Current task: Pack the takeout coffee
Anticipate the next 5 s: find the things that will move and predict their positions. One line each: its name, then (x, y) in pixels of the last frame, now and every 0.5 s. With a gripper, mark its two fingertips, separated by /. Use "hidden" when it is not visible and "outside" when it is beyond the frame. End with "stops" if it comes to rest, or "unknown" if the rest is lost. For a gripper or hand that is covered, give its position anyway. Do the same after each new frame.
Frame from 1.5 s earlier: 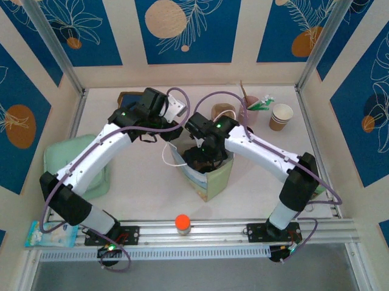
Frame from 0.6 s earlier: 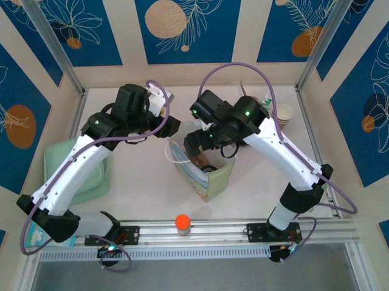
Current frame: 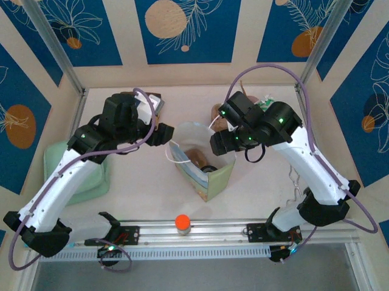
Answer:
coffee cup with black lid: (208, 175) (208, 175) (208, 175) (203, 179) (199, 181) stops
robot's left gripper: (157, 119)/(173, 128) (161, 132)/(176, 140) (168, 137)/(181, 143) (175, 134)/(188, 140) (179, 131)/(192, 136) (182, 131)/(194, 137) (185, 132)/(197, 138) (169, 121)/(185, 129) (137, 116)/(155, 118) (137, 133)/(152, 131) (139, 138)/(153, 137)
robot's right gripper: (218, 146)/(239, 139) (225, 150)/(237, 148) (221, 153)/(227, 152) (215, 159)/(220, 158) (214, 162)/(218, 161) (223, 159)/(224, 159) (228, 159)/(228, 159) (232, 148)/(248, 147) (257, 114)/(272, 119) (247, 82)/(258, 84) (243, 80)/(252, 81)

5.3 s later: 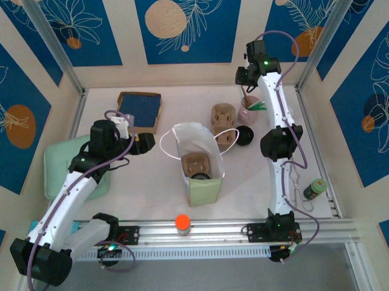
brown wrapped straw: (246, 98) (247, 98) (249, 92) (245, 87) (234, 98) (222, 110) (213, 120) (203, 128) (198, 138) (199, 146) (199, 153)
robot's left gripper: (139, 138)/(153, 137) (138, 138)/(152, 137) (136, 138)/(151, 137) (133, 139)/(148, 139) (132, 146)/(146, 147) (132, 155)/(146, 155) stops
robot's right gripper: (241, 80)/(249, 81) (243, 83)/(244, 83) (247, 78)/(247, 78) (253, 66)/(253, 66) (246, 76)/(246, 76) (236, 92)/(236, 92) (223, 105)/(223, 105) (210, 114)/(210, 114) (204, 121)/(204, 121) (202, 125)/(202, 125) (200, 129)/(203, 128)

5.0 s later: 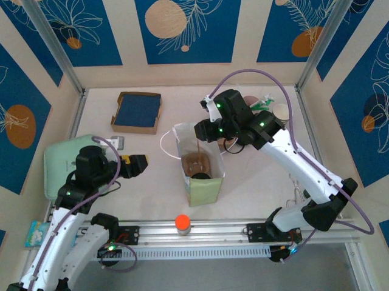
green paper bag: (199, 164) (199, 164) (199, 164) (201, 164) (207, 161) (205, 161) stops
brown wrapped straw: (199, 154) (196, 167) stops
robot's left gripper: (134, 157)/(147, 156) (135, 155)/(149, 155) (139, 151)/(153, 150) (143, 127)/(157, 126) (147, 107)/(160, 107) (149, 102)/(163, 102) (152, 106)/(163, 107) (155, 107)/(162, 108) (156, 108)/(161, 109) (157, 109)/(158, 109) (157, 108)/(157, 108)
robot's right gripper: (198, 130)/(203, 128) (193, 132)/(208, 127) (208, 127)/(232, 122) (240, 140)/(263, 144) (247, 149)/(267, 156) (233, 140)/(250, 138) (255, 129)/(278, 133) (266, 138)/(285, 150) (262, 139)/(280, 151) stops

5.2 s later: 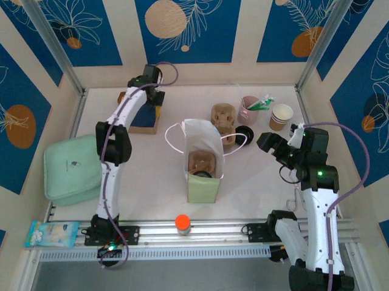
blue napkin: (139, 109) (140, 107) (141, 106) (129, 100) (116, 94) (128, 107) (137, 110) stops
black napkin: hidden hidden (146, 104) (133, 99) (115, 92) hidden hidden hidden hidden hidden hidden
robot's left gripper: (155, 101)/(155, 101) (156, 93)/(156, 93) (145, 97)/(145, 96) (141, 99)/(141, 99) (109, 65)/(109, 65) (143, 99)/(143, 99) (151, 105)/(152, 105) (148, 105)/(153, 105) (153, 105)/(160, 107) (152, 112)/(159, 113) (153, 114)/(155, 115)
robot's right gripper: (261, 139)/(276, 149) (260, 142)/(275, 152) (259, 144)/(273, 153) (257, 145)/(271, 154) (254, 146)/(268, 154) stops

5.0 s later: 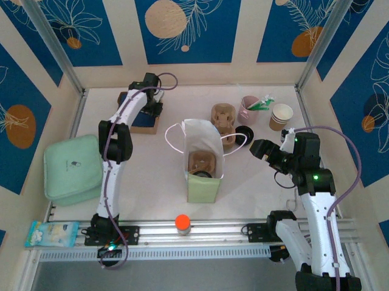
blue napkin: (138, 110) (138, 110) (138, 110) (138, 110) (138, 110) (138, 110) (138, 110) (137, 110) (135, 109) (131, 108) (129, 108)
robot's left gripper: (153, 114)/(155, 115) (151, 113)/(151, 113) (142, 106)/(145, 106) (147, 107)/(152, 107) (157, 116)/(161, 117) (152, 115)/(157, 116) (153, 115)/(156, 116) (153, 114)/(154, 114) (145, 110)/(145, 110) (126, 102)/(126, 102) (102, 108)/(118, 105)

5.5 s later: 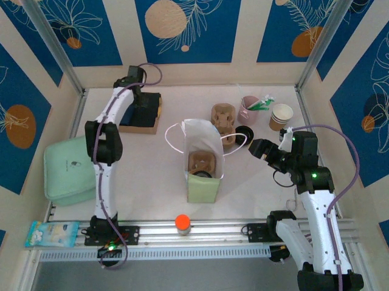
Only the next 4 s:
blue napkin: (128, 109) (128, 110) (128, 100) (129, 91) (146, 82) (173, 74) (201, 65) (202, 82) (202, 99)
robot's left gripper: (125, 101)/(142, 103) (126, 108)/(137, 111) (128, 108)/(128, 108) (127, 97)/(127, 97) (139, 68)/(139, 68) (173, 62)/(173, 62) (190, 68)/(190, 68) (189, 88)/(189, 88) (192, 105)/(192, 105)
robot's right gripper: (252, 146)/(266, 154) (251, 145)/(265, 153) (251, 144)/(265, 153) (252, 146)/(266, 154) (255, 150)/(269, 157) (256, 153)/(270, 160) stops

